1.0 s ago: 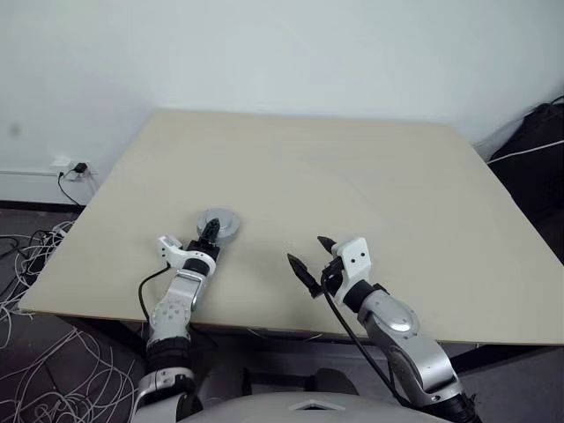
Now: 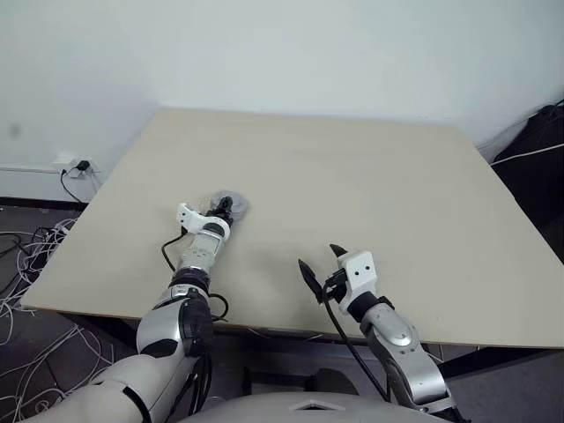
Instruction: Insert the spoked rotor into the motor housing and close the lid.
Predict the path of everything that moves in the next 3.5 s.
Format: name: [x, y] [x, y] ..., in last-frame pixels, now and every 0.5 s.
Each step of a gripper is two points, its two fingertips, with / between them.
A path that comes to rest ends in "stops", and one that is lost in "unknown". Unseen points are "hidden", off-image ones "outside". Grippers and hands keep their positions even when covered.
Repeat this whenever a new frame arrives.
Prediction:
round gray motor housing: [229, 207] [227, 214] [225, 219] stops
left gripper: [228, 213]/[228, 197] [223, 232]/[238, 216] [220, 255]/[244, 249] [203, 249]/[236, 252] [182, 246]/[222, 249] [171, 245]/[212, 246] stops
right gripper: [298, 258]/[330, 244] [297, 260]/[328, 245] [298, 262]/[329, 248] [321, 258]/[355, 249] [339, 250]/[378, 245] [349, 249]/[390, 246] [352, 252]/[392, 250] [352, 253]/[390, 252]

